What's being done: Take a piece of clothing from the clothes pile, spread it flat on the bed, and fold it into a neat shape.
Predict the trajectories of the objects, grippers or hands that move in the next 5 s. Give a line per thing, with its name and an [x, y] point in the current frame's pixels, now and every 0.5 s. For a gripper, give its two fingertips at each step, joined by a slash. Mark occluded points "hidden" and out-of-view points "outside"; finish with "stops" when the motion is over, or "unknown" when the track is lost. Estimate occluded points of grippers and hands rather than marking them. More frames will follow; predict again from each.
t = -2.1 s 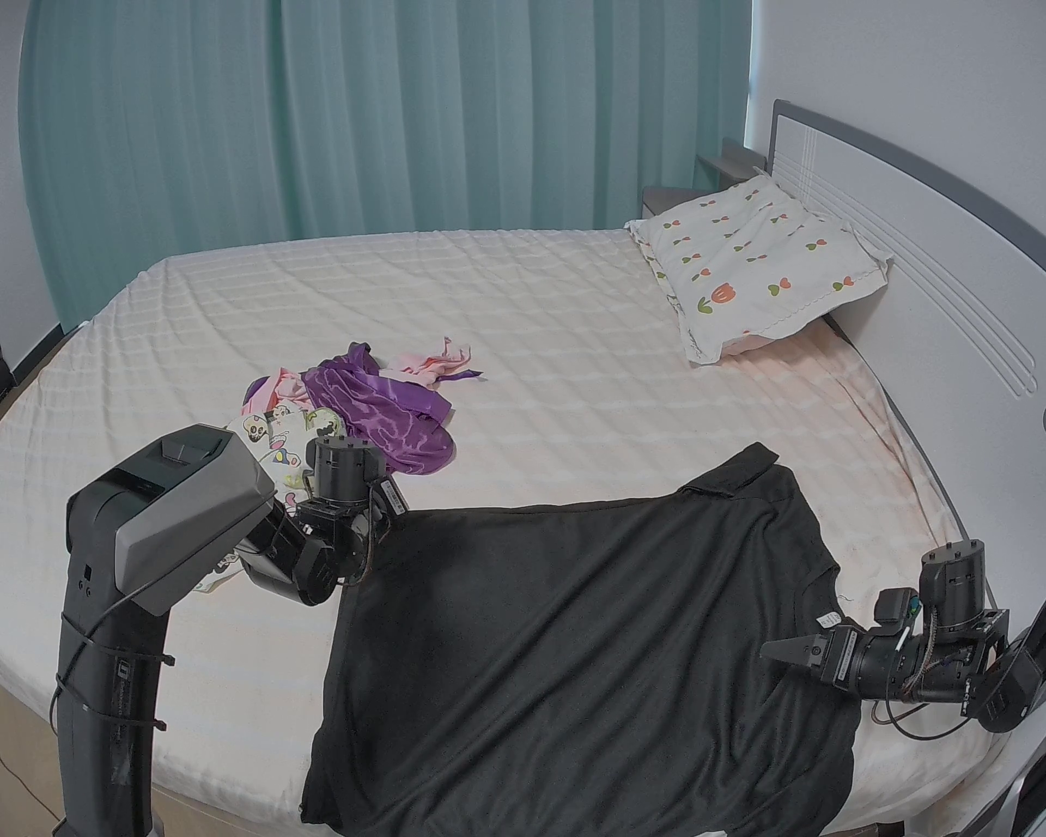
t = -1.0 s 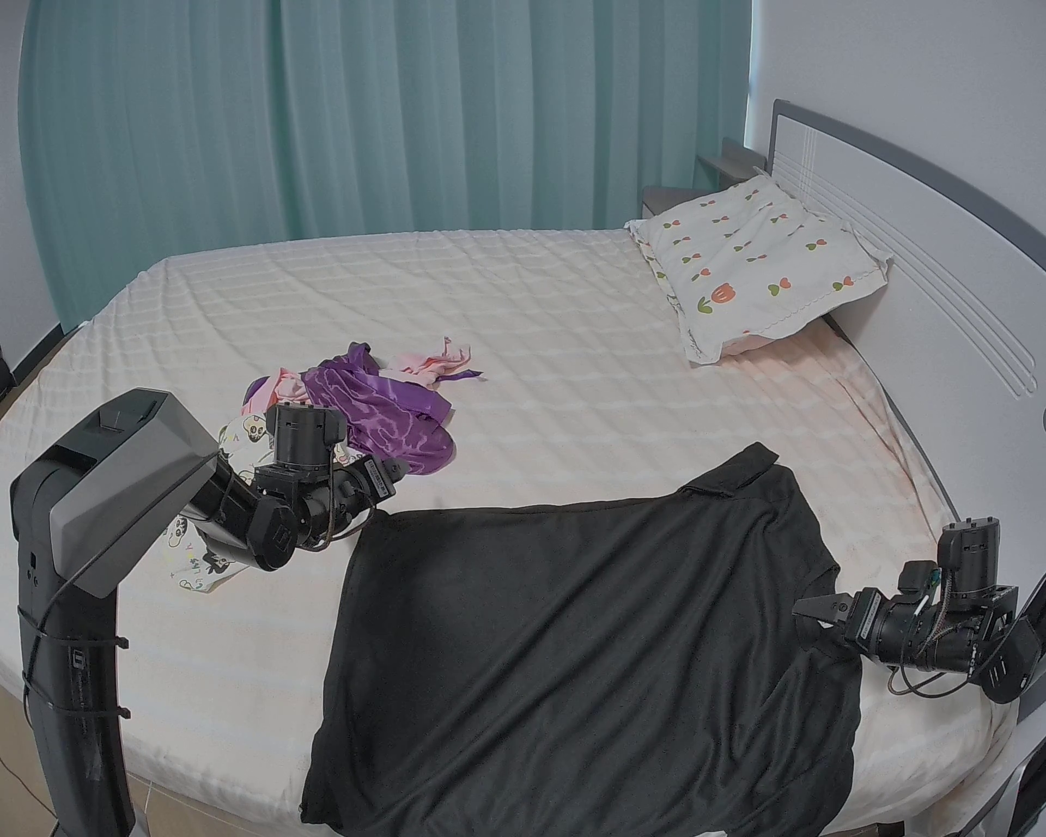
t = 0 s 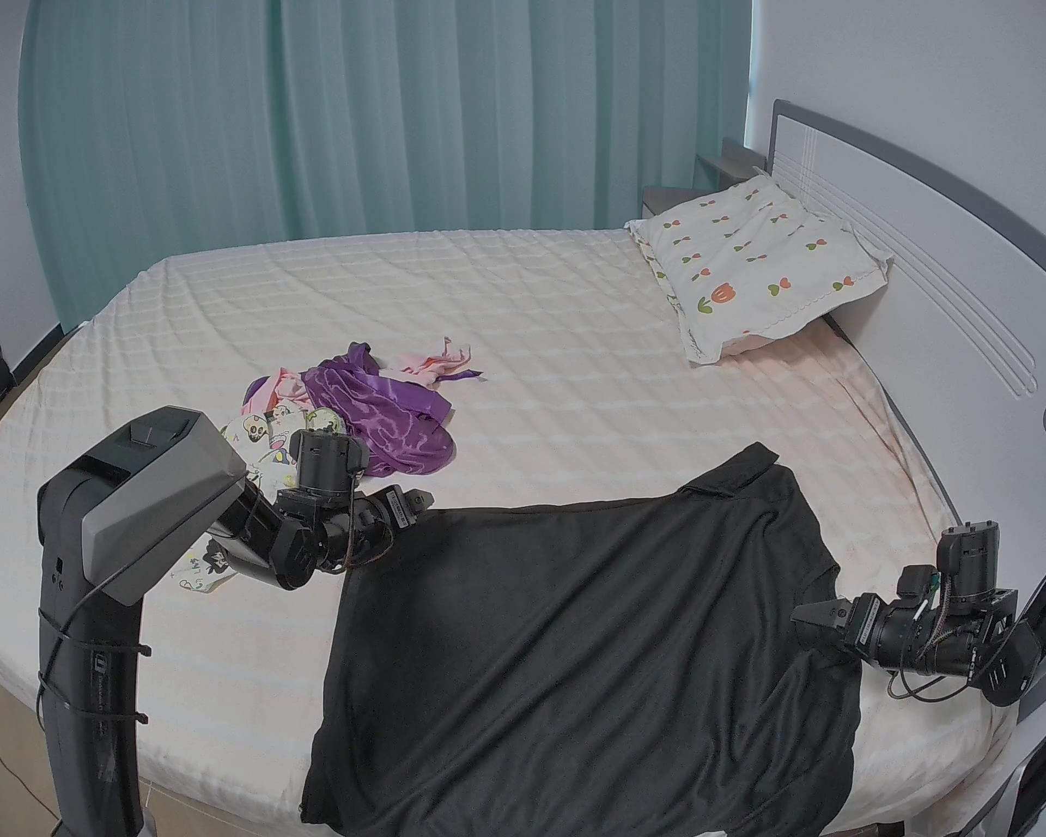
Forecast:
black T-shirt: [593, 669] [592, 665] [591, 659] [591, 653] [590, 647] [599, 626] [606, 613] [606, 620] [606, 606] [606, 581] [605, 554]
robot's left gripper: [370, 527]/[430, 500] [381, 500]/[385, 499] [361, 459]/[365, 457] [359, 457]/[362, 455] [355, 459]/[358, 457] [354, 445]/[358, 442] [349, 458]/[386, 435] [331, 468]/[387, 433] [309, 510]/[370, 470] [323, 642]/[386, 600] [329, 666]/[390, 625]
robot's right gripper: [796, 612]/[839, 643] [803, 584]/[844, 617] [796, 499]/[835, 537] [771, 471]/[807, 500] [796, 444]/[798, 446] [804, 375]/[806, 377] [793, 405]/[809, 422] [802, 425]/[836, 463] [825, 484]/[858, 529] [836, 578]/[864, 621] [833, 607]/[861, 648]

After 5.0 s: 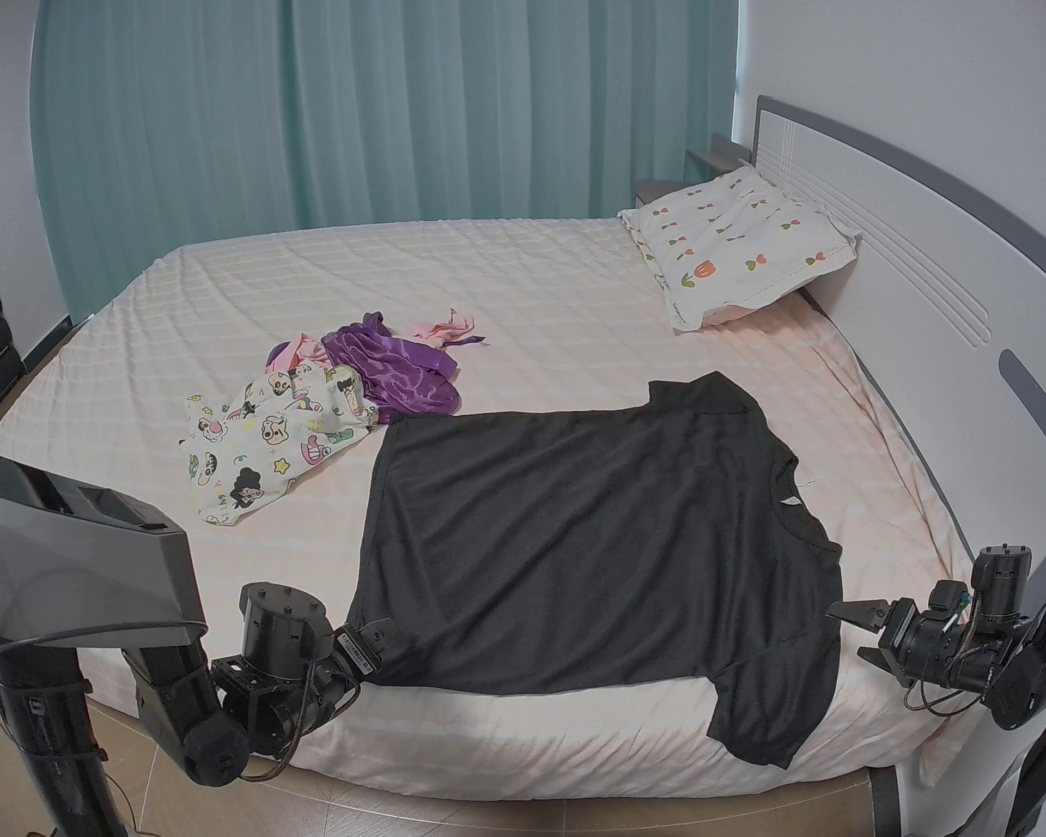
robot's left gripper: [329, 666]/[390, 625] [352, 659]/[359, 655] [321, 660]/[324, 658] [292, 643]/[296, 640] [297, 645]/[300, 642] [316, 650]/[319, 647] stops
robot's right gripper: [833, 607]/[861, 648] [829, 616]/[860, 654] [814, 646]/[850, 676] [809, 626]/[842, 657] [817, 637]/[823, 645] [824, 589]/[825, 591] [817, 581]/[844, 616] [802, 665]/[837, 695] [778, 688]/[817, 711] [773, 696]/[811, 715] [804, 727]/[807, 728]

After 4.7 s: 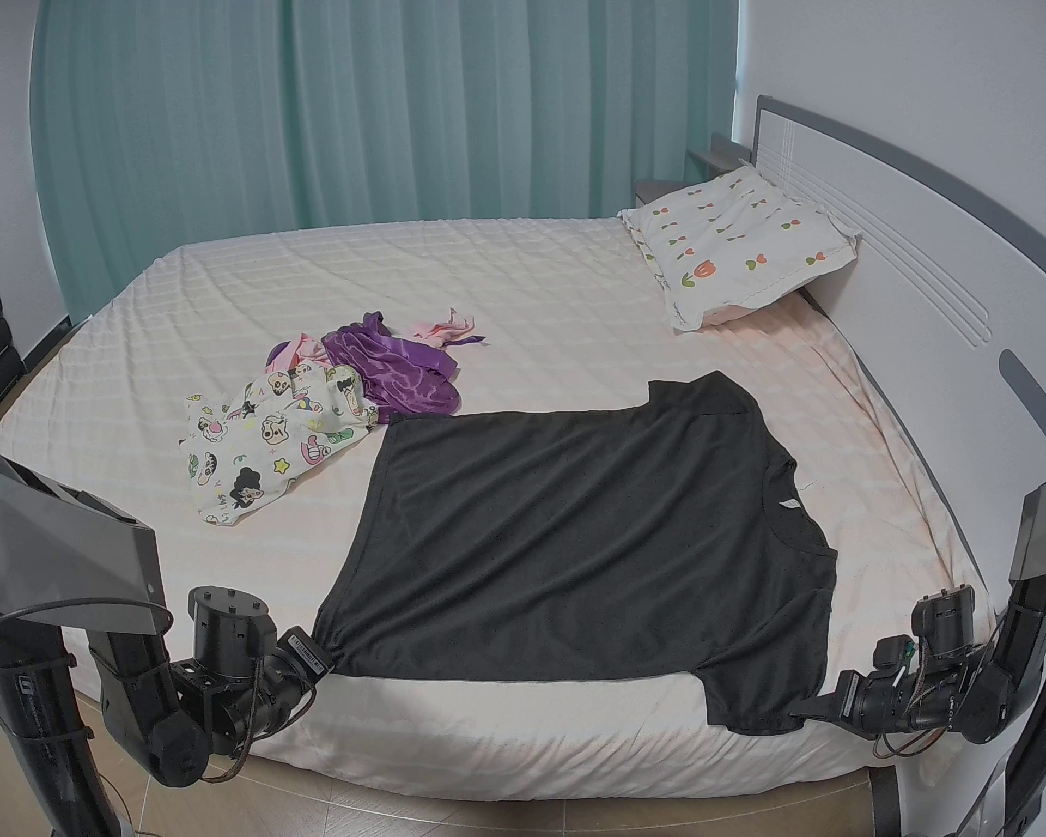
black T-shirt: [597, 549] [601, 554] [603, 566] [603, 572] [602, 575] [602, 564] [603, 540] [592, 535] [591, 535] [606, 521] [617, 511]
robot's left gripper: [319, 656]/[322, 653] [318, 659]/[321, 656] [310, 665]/[314, 663] [314, 689]/[318, 687] [315, 715]/[319, 713] [310, 665]/[314, 663] [290, 607]/[294, 604] [296, 656]/[300, 653] [305, 683]/[309, 681] [300, 575]/[303, 571] [313, 524]/[316, 521]
robot's right gripper: [793, 706]/[802, 711] [816, 758]/[818, 758] [822, 789]/[825, 789] [824, 798]/[827, 798] [826, 798]/[829, 797] [838, 733]/[841, 733] [869, 586]/[872, 587] [880, 537]/[882, 539] [883, 546]/[884, 547] [873, 481]/[875, 483] [864, 447]/[866, 449]

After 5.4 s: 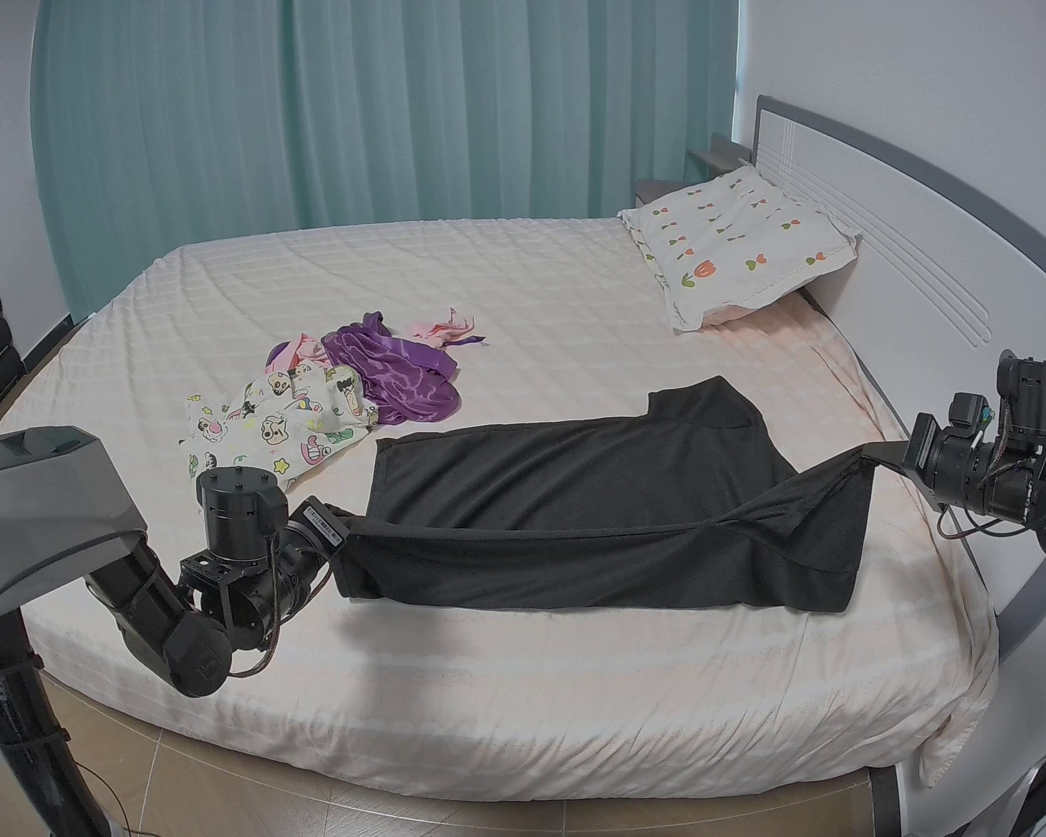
black T-shirt: [619, 510] [618, 508] [610, 510] [607, 511] [605, 513] [606, 519] [607, 530] [609, 556] [608, 560] [606, 539] [606, 536]
robot's left gripper: [327, 522]/[331, 519] [337, 512]/[340, 508] [345, 510]/[348, 507] [322, 531]/[370, 480] [296, 548]/[345, 495] [282, 582]/[330, 525] [287, 592]/[331, 532] [313, 644]/[360, 588] [336, 663]/[381, 604] [353, 653]/[394, 592] [353, 633]/[390, 570]
robot's right gripper: [867, 448]/[869, 451] [843, 431]/[845, 433] [821, 445]/[823, 447] [818, 458]/[820, 460] [830, 521]/[831, 524] [818, 553]/[859, 583] [832, 555]/[871, 589] [826, 562]/[865, 595] [831, 594]/[864, 638] [828, 584]/[861, 627] [824, 588]/[856, 633]

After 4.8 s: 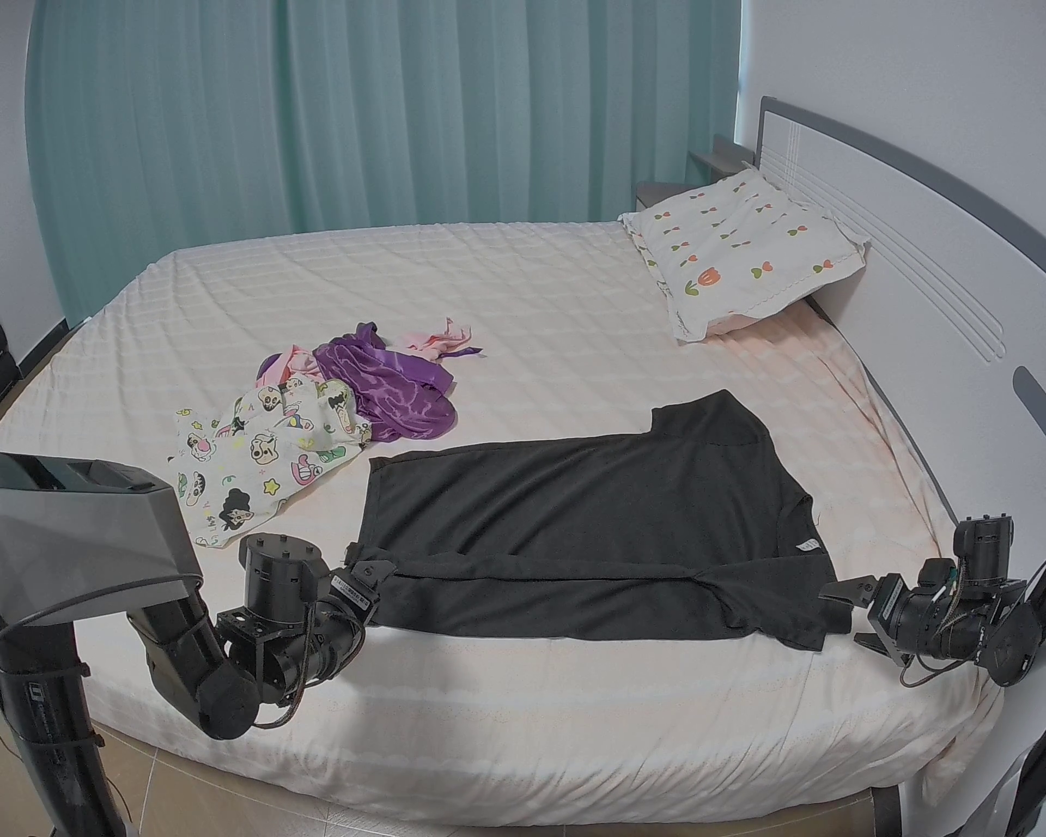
black T-shirt: [606, 536] [606, 536] [606, 536] [606, 536] [607, 535] [609, 538] [610, 558] [608, 589] [605, 599] stops
robot's left gripper: [355, 633]/[392, 570] [363, 601]/[369, 591] [353, 584]/[355, 580] [350, 580]/[352, 577] [348, 579]/[349, 576] [332, 585]/[335, 581] [312, 589]/[314, 585] [297, 634]/[299, 631] [290, 689]/[332, 638] [284, 658]/[329, 604] [306, 632]/[356, 593]
robot's right gripper: [824, 590]/[857, 634] [821, 577]/[854, 626] [809, 594]/[844, 645] [795, 583]/[834, 630] [813, 601]/[816, 604] [828, 602]/[830, 605] [852, 611]/[854, 614] [856, 659]/[859, 661] [832, 662]/[870, 687] [843, 619]/[885, 651] [832, 622]/[873, 638]

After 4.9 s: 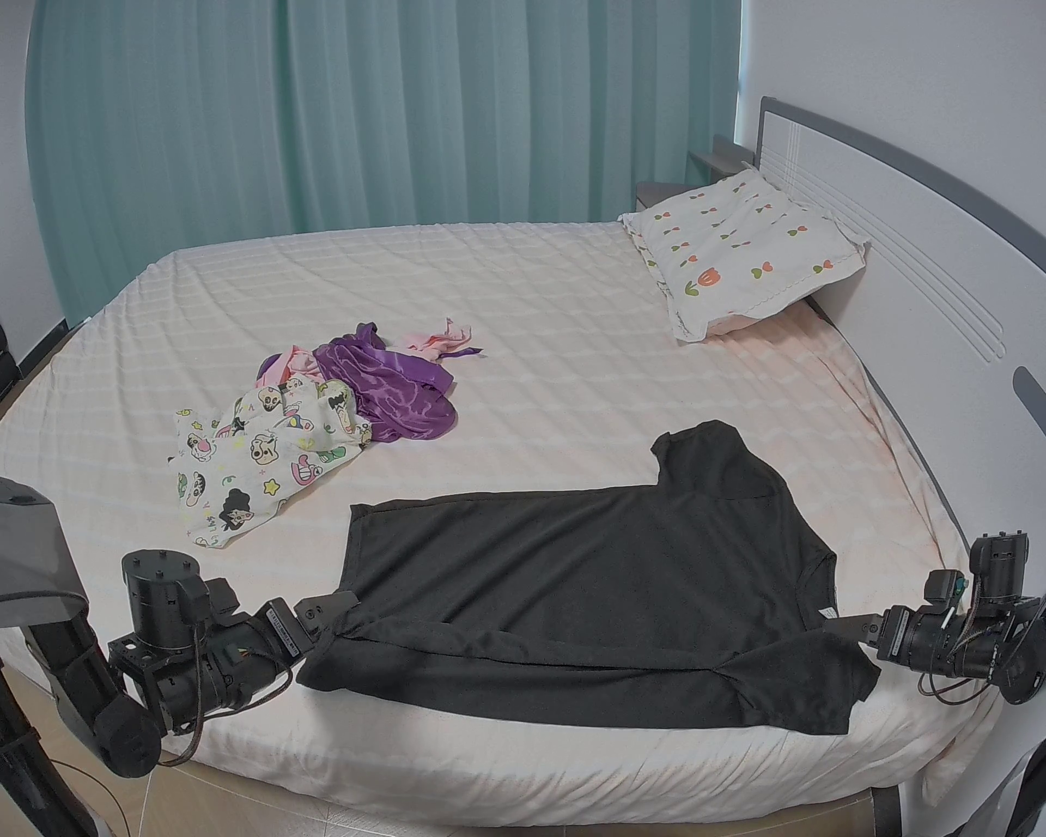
robot's left gripper: [305, 641]/[354, 600] [325, 637]/[377, 603] [340, 634]/[382, 587] [334, 585]/[363, 525] [335, 614]/[377, 567] [333, 634]/[381, 593] [332, 636]/[384, 598] [330, 631]/[375, 598] [343, 608]/[346, 606] [332, 595]/[335, 593] [331, 595]/[334, 592]
robot's right gripper: [829, 622]/[871, 639] [838, 626]/[877, 642] [835, 632]/[874, 648] [832, 639]/[871, 655] [830, 645]/[869, 660] [827, 648]/[867, 662] [827, 650]/[867, 664] [825, 651]/[866, 665] [828, 642]/[868, 656] [825, 634]/[865, 646] [814, 611]/[856, 619]

